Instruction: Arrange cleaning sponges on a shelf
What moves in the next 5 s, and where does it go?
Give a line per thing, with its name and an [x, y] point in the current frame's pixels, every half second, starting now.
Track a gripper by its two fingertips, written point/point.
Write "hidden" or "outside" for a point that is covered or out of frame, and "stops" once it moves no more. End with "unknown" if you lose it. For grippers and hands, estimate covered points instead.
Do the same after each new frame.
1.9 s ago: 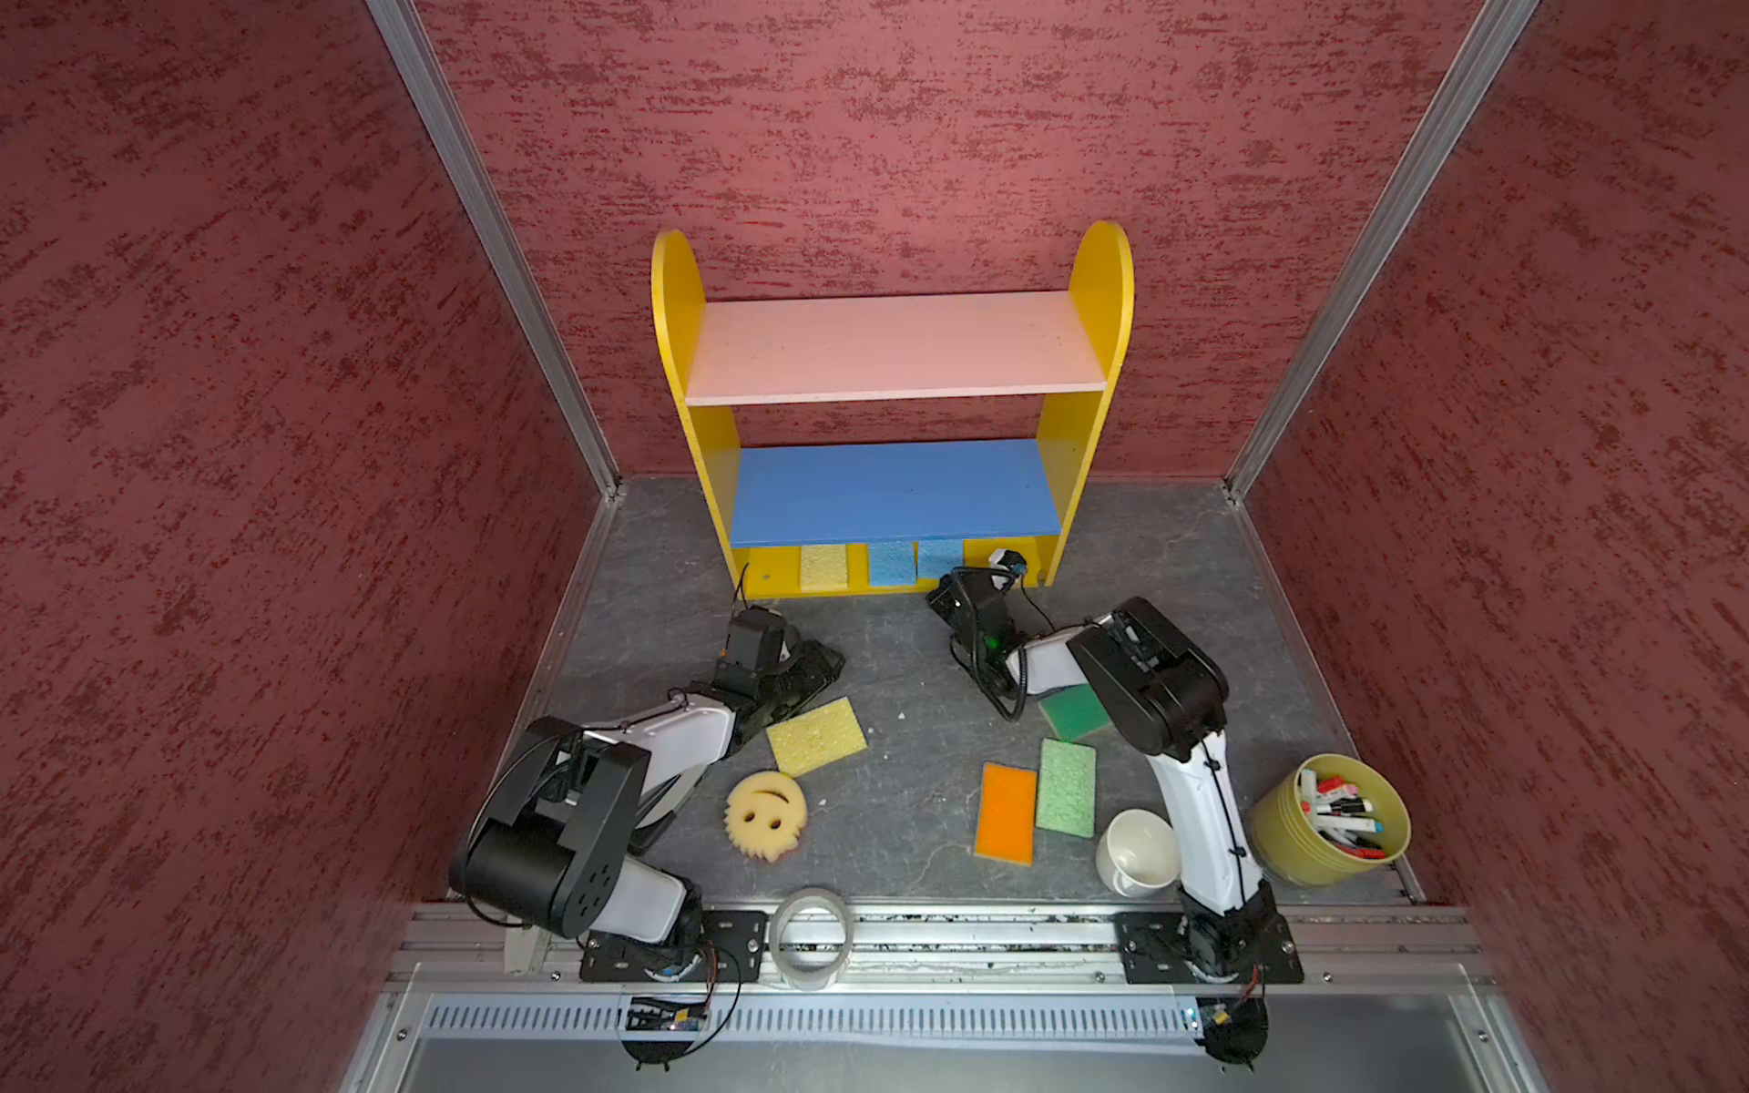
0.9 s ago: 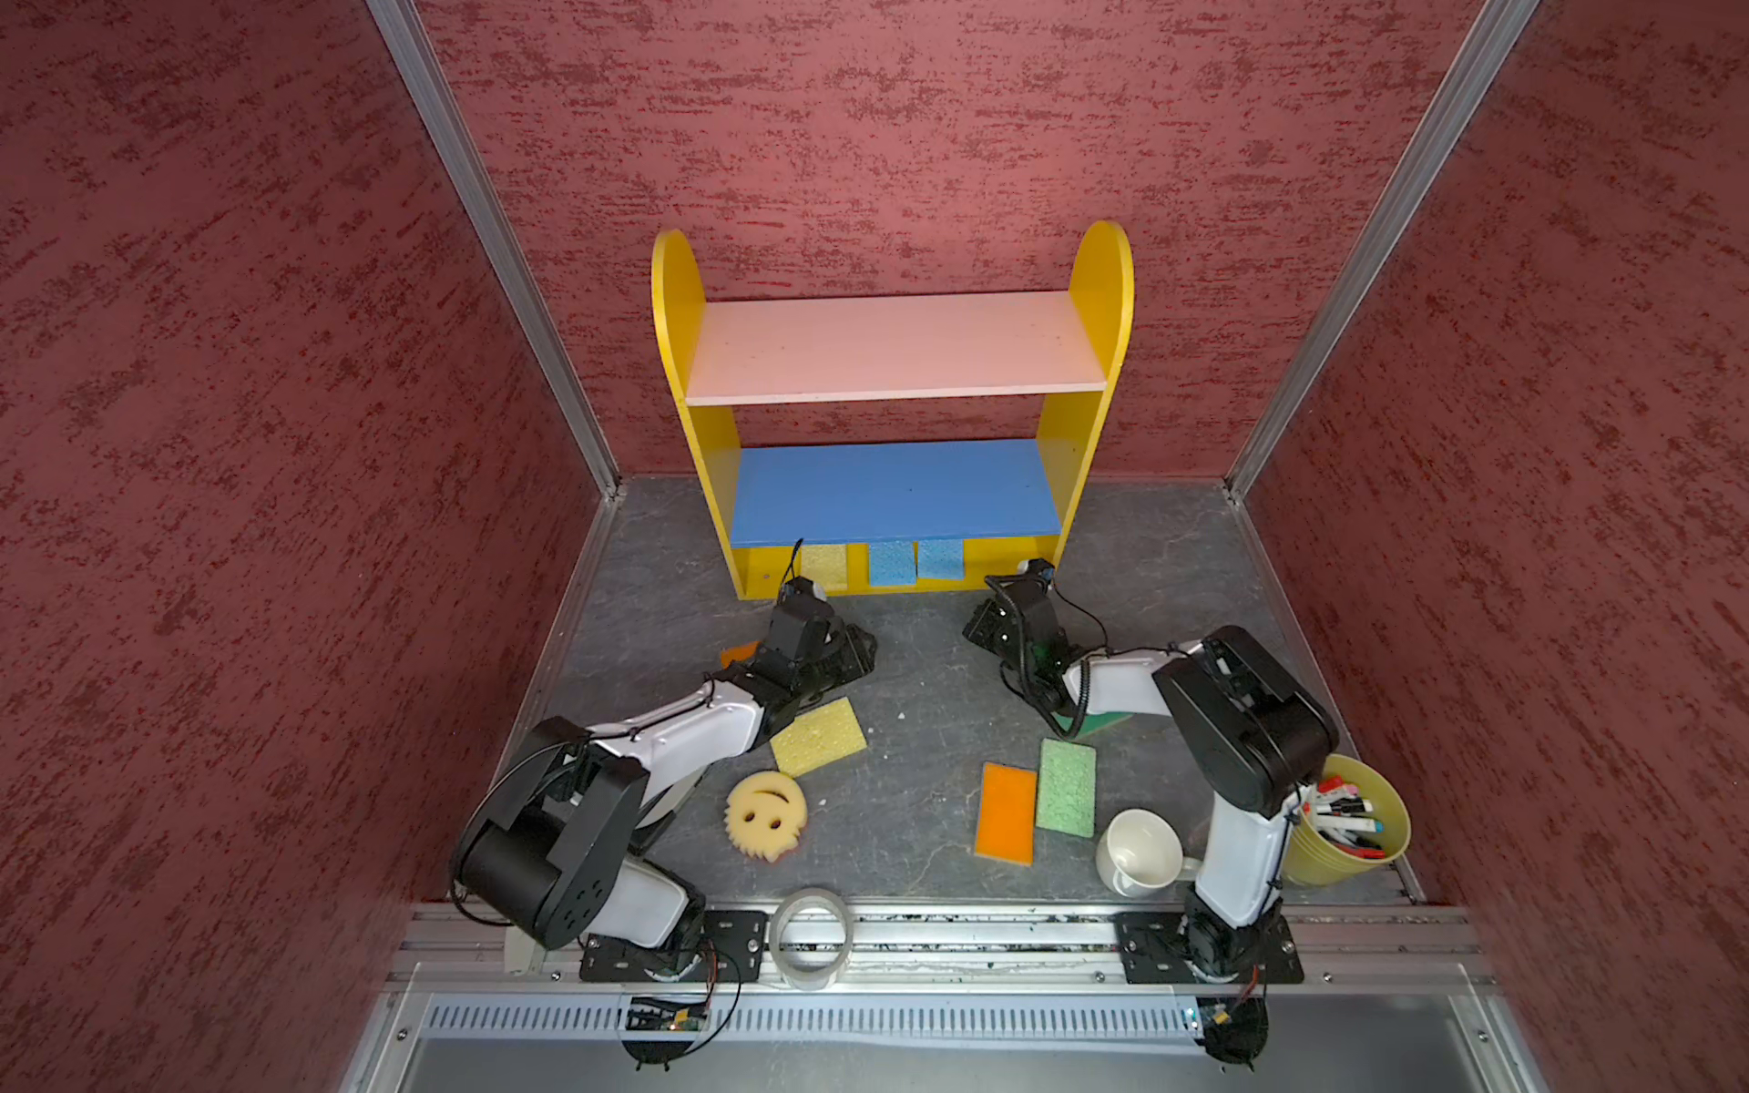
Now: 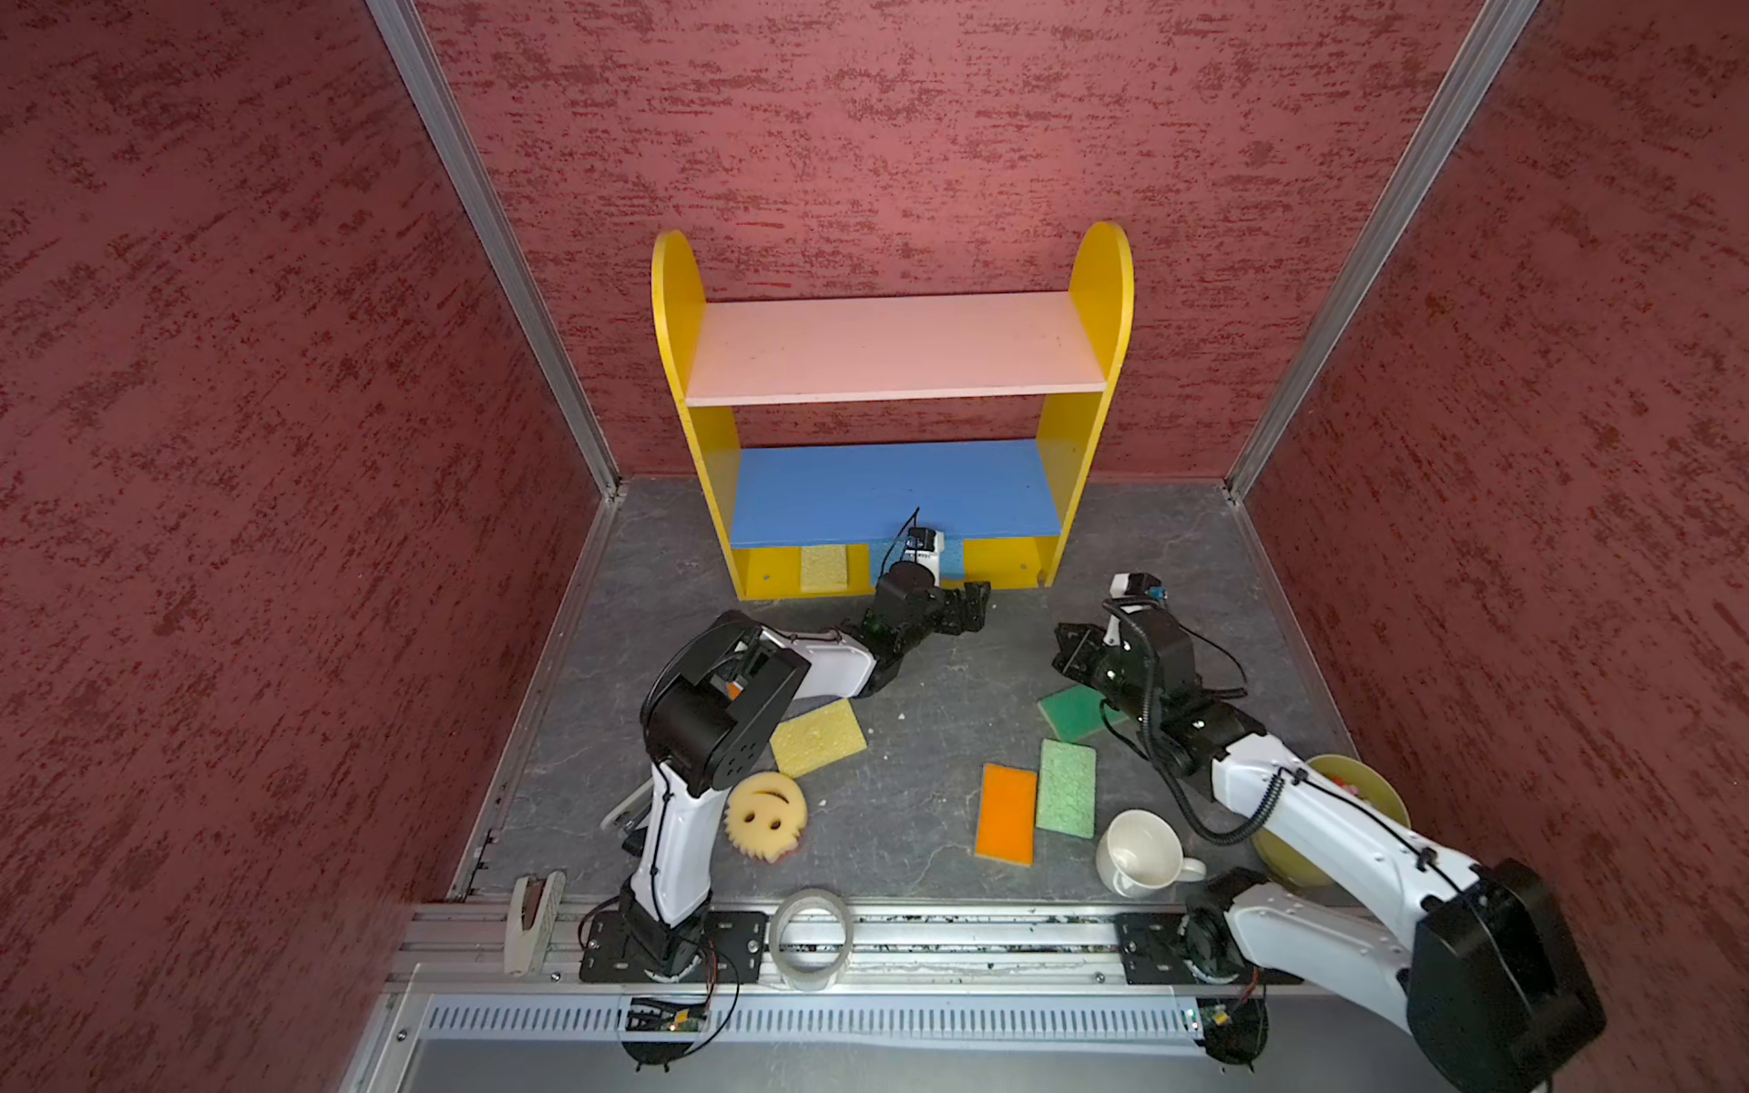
robot's left gripper: [937, 581]/[988, 586] [944, 579]/[986, 580] [955, 572]/[975, 571] [959, 566]/[979, 569] [951, 587]/[962, 589] [916, 604]/[949, 605] [870, 590]/[924, 579] [836, 568]/[884, 542] [832, 548]/[874, 517] [841, 542]/[851, 532] [841, 540]/[848, 532]
robot's right gripper: [1058, 628]/[1058, 628] [1066, 647]/[1066, 647] [1061, 656]/[1061, 656] [1056, 657]/[1056, 657] [1055, 658]/[1055, 658] [1000, 622]/[1002, 623] [966, 583]/[969, 584] [963, 575]/[968, 577] stops

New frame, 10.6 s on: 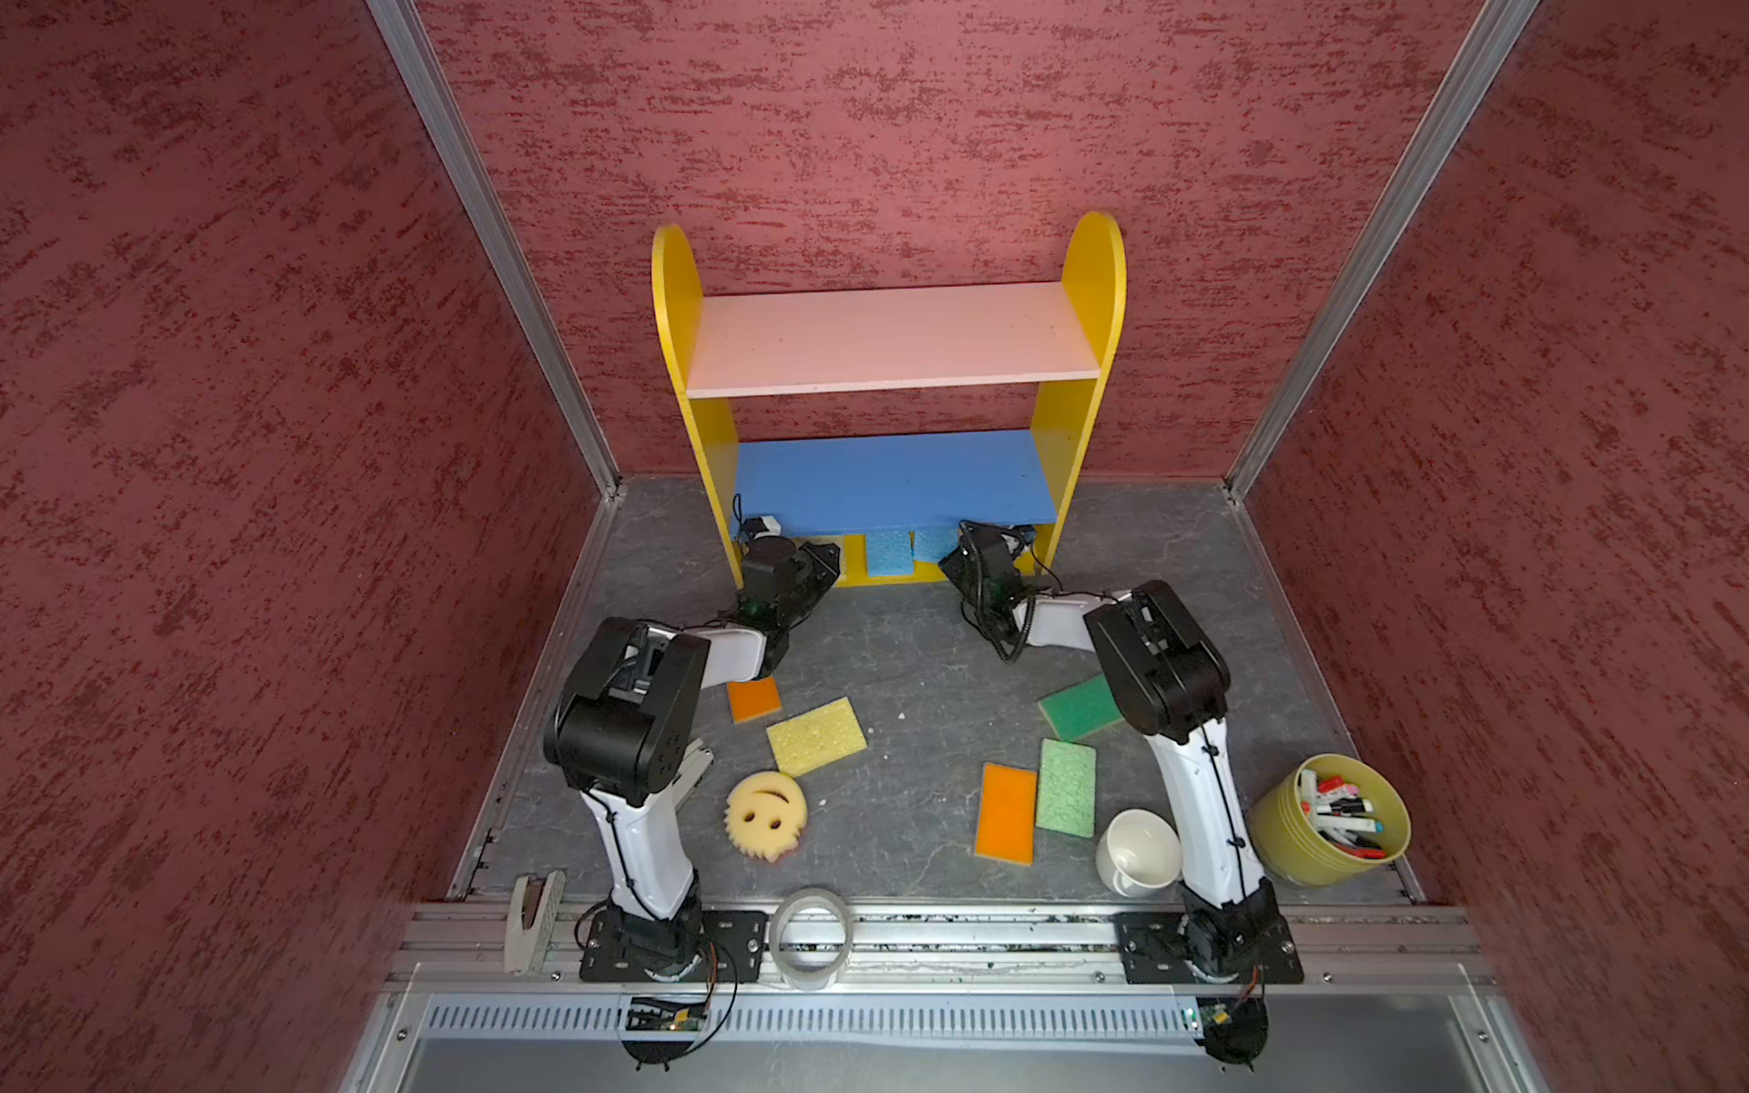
yellow rectangular sponge: [817, 738] [817, 738] [817, 738] [817, 738] [817, 738] [817, 738] [817, 738] [817, 738] [819, 735] [834, 715] [849, 695]
robot's left gripper: [832, 553]/[836, 548] [833, 553]/[837, 548] [833, 553]/[837, 548] [837, 554]/[841, 549] [842, 559]/[856, 544] [819, 593]/[857, 570] [759, 706]/[810, 667] [734, 707]/[783, 663] [726, 717]/[773, 671] [731, 720]/[779, 675] [749, 721]/[798, 680]
robot's right gripper: [963, 554]/[963, 555] [973, 563]/[974, 563] [980, 560]/[982, 563] [984, 554]/[988, 559] [990, 562]/[997, 571] [933, 617]/[957, 623] [845, 715]/[895, 696] [847, 711]/[860, 706] [851, 722]/[865, 717] [852, 711]/[853, 710] [880, 673]/[880, 673]

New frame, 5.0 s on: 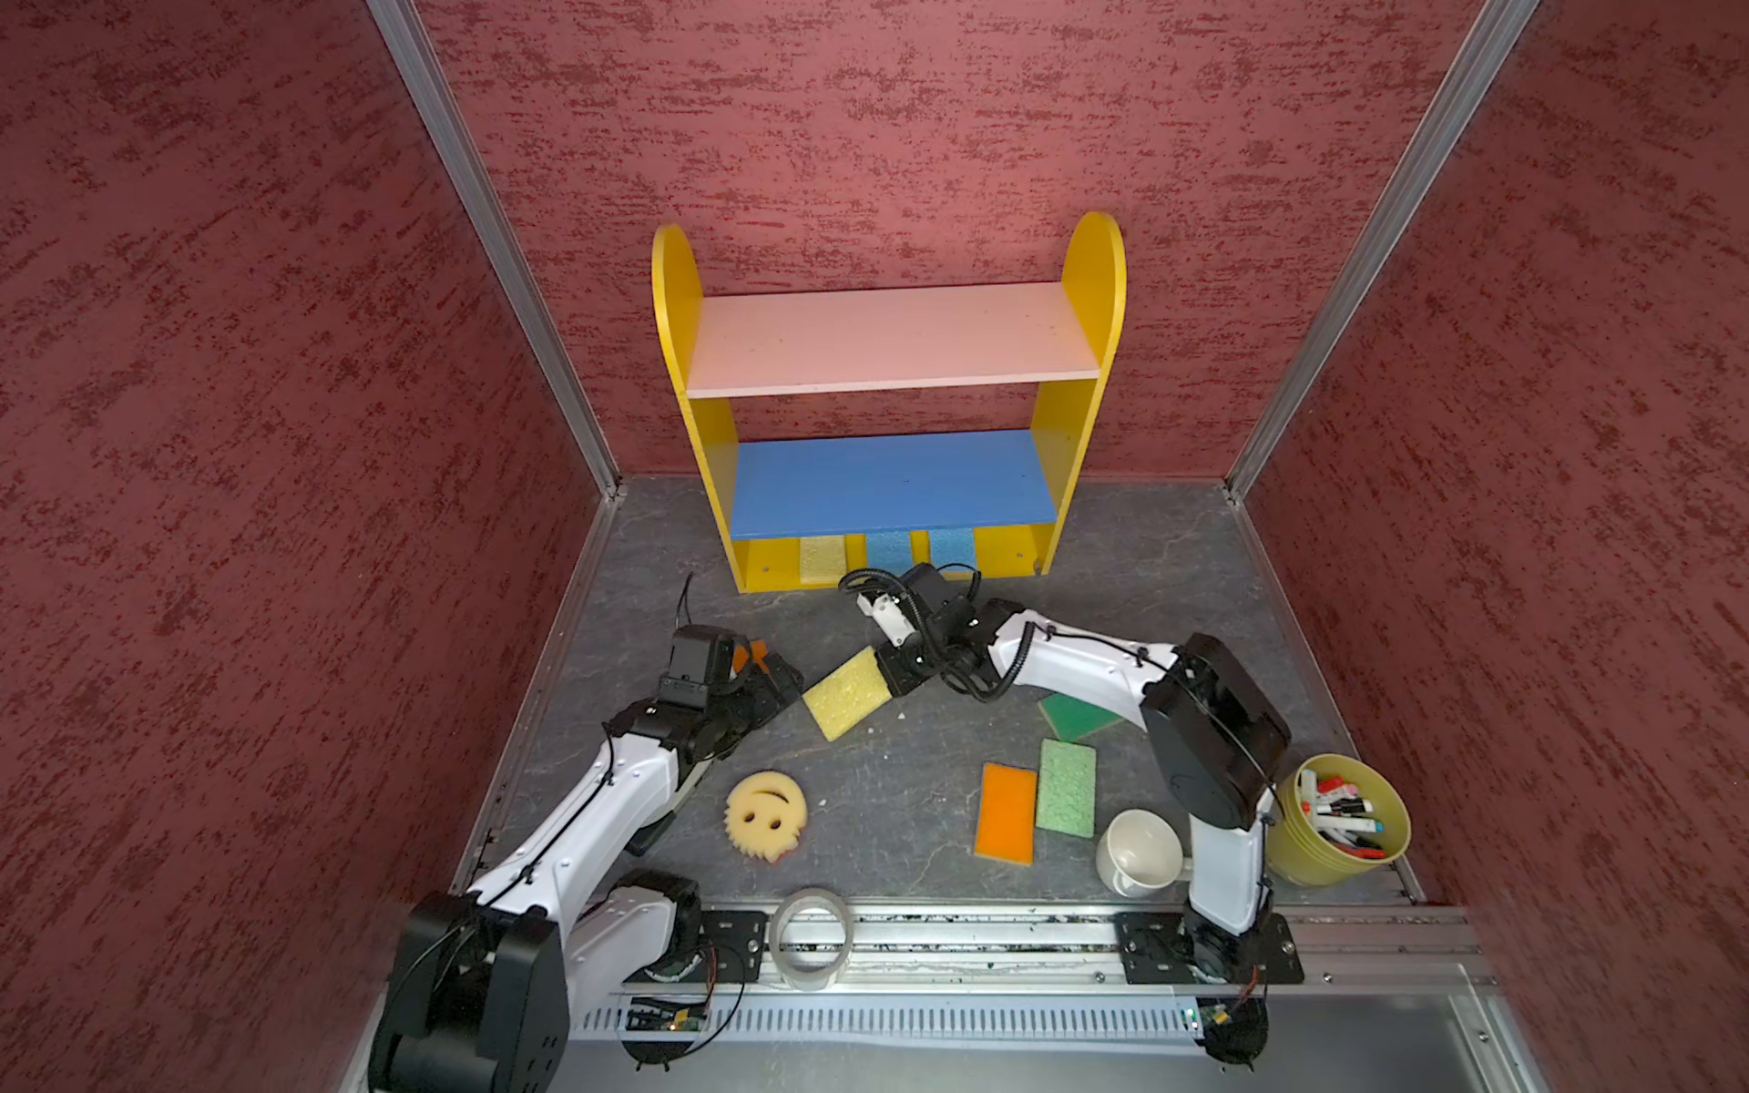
yellow rectangular sponge: [850, 694] [852, 680] [859, 667] [866, 655] [849, 615] [820, 533] [812, 482] [806, 467] [812, 479] stops
robot's left gripper: [752, 719]/[801, 679] [799, 671]/[841, 645] [820, 668]/[847, 651] [837, 660]/[840, 658] [824, 629]/[825, 629] [790, 543]/[791, 543] [808, 476]/[809, 476] [791, 472]/[791, 472] [794, 484]/[794, 483] [788, 495]/[789, 495] [788, 499]/[788, 499]
robot's right gripper: [882, 667]/[882, 667] [882, 643]/[882, 643] [890, 630]/[890, 630] [885, 618]/[885, 618] [893, 613]/[918, 595] [951, 576]/[983, 557] [953, 608]/[985, 591] stops

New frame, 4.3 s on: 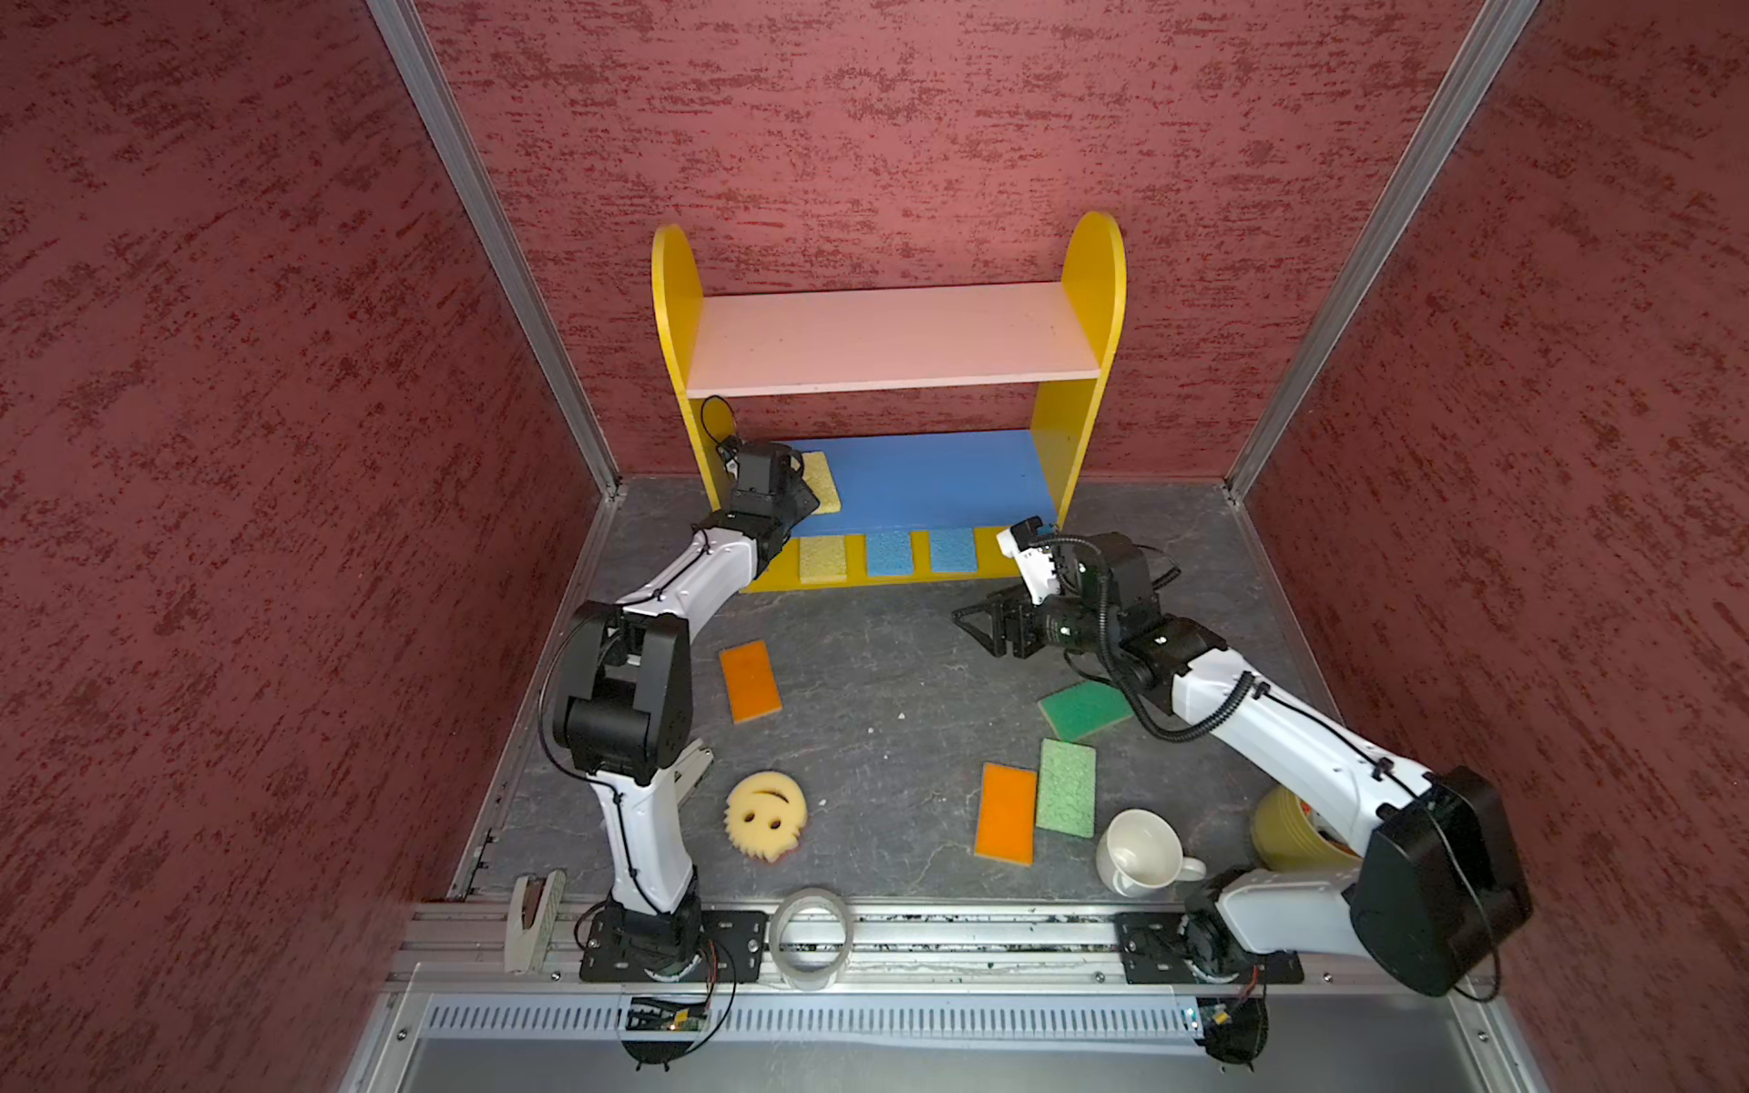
robot's left gripper: [791, 494]/[791, 494] [788, 497]/[788, 497] [787, 500]/[788, 500] [787, 503]/[787, 503] [782, 504]/[793, 499] [781, 510]/[795, 503] [843, 498]/[843, 498] [842, 475]/[842, 475] [827, 482]/[827, 482] [825, 497]/[825, 497] [814, 497]/[815, 497]

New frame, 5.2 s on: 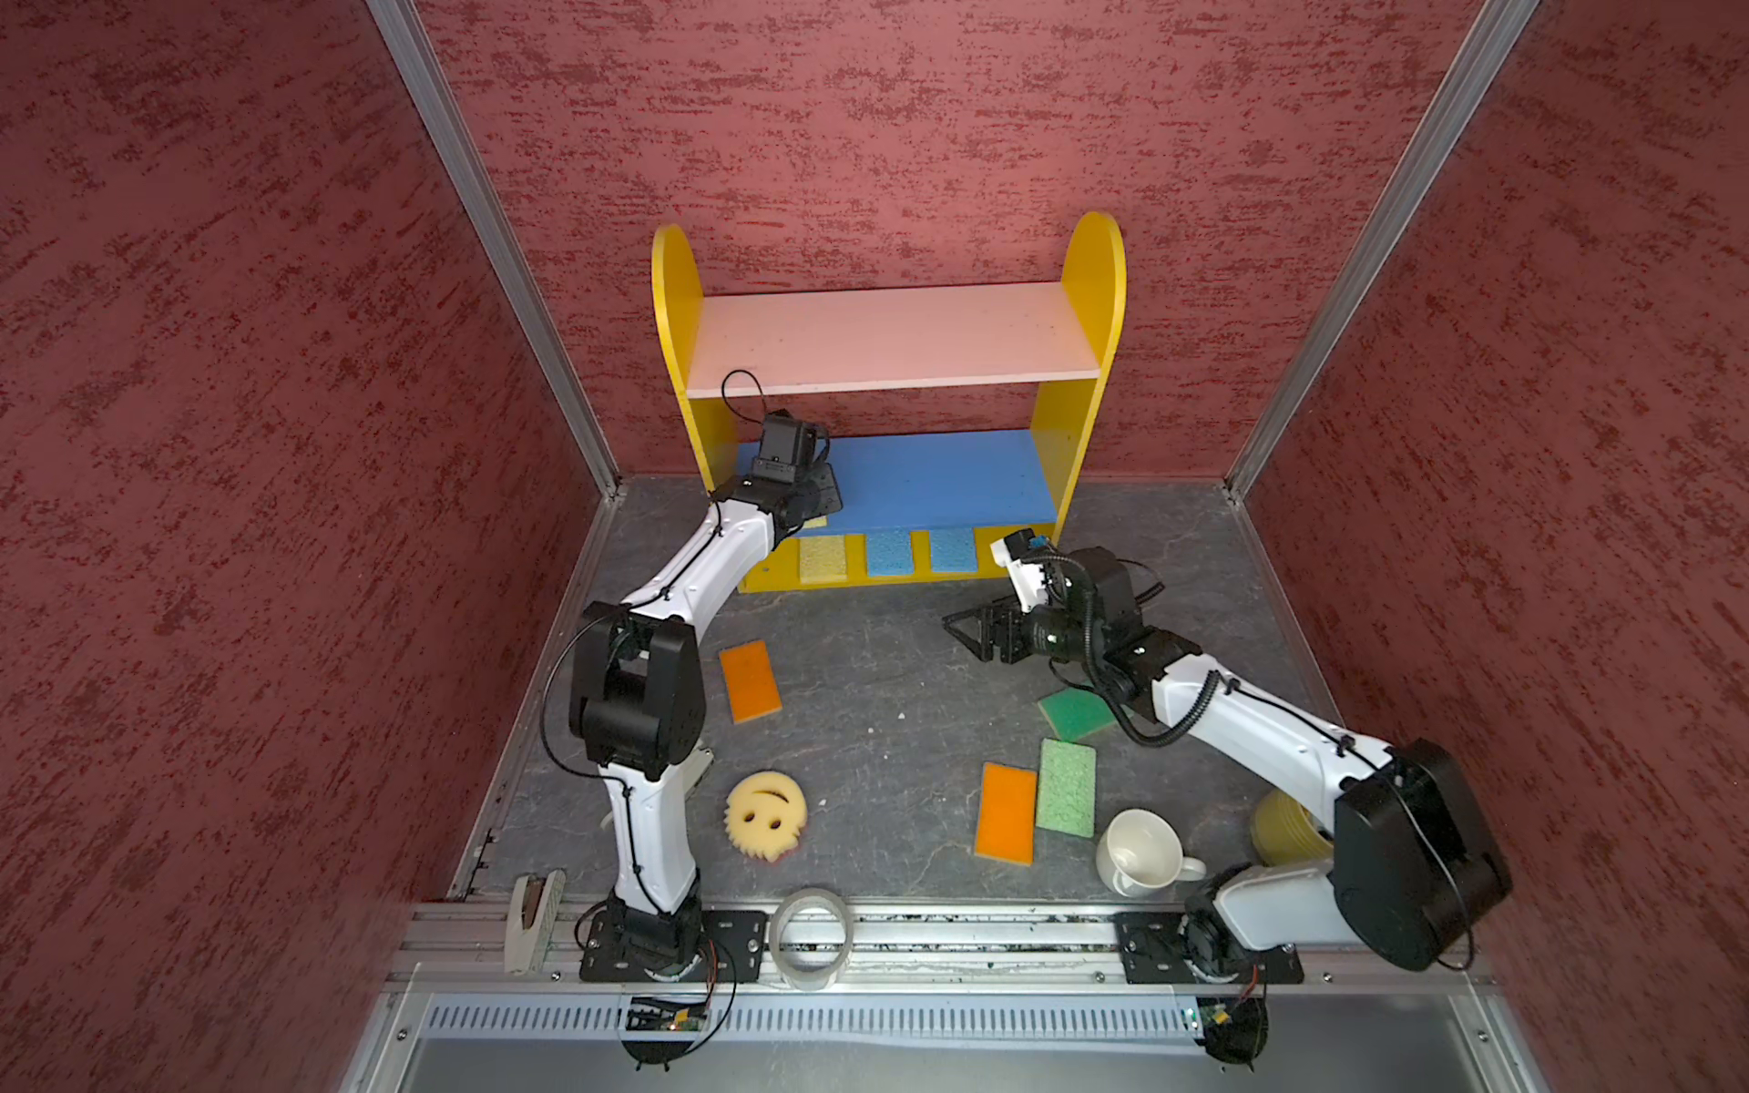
orange sponge: [1006, 814] [1006, 814] [1006, 814] [1006, 814] [1006, 814] [1006, 814] [1006, 814] [1006, 814] [1006, 814] [1001, 806] [984, 776]
robot's left gripper: [815, 492]/[822, 490] [765, 529]/[765, 529] [773, 531]/[773, 531] [778, 524]/[778, 523] [778, 516]/[778, 516] [796, 522]/[796, 522] [803, 560]/[829, 549] [885, 691]/[933, 687] [960, 791]/[994, 798] [985, 803]/[994, 805] [969, 769]/[969, 769]
robot's right gripper: [942, 624]/[974, 613] [896, 576]/[898, 576] [882, 566]/[888, 564] [881, 570]/[886, 569] [881, 574]/[888, 573] [885, 580]/[892, 579] [961, 643]/[995, 639] [1027, 713]/[1077, 711] [1055, 736]/[1087, 739] [1059, 731]/[1091, 734] [1046, 724]/[1080, 727]

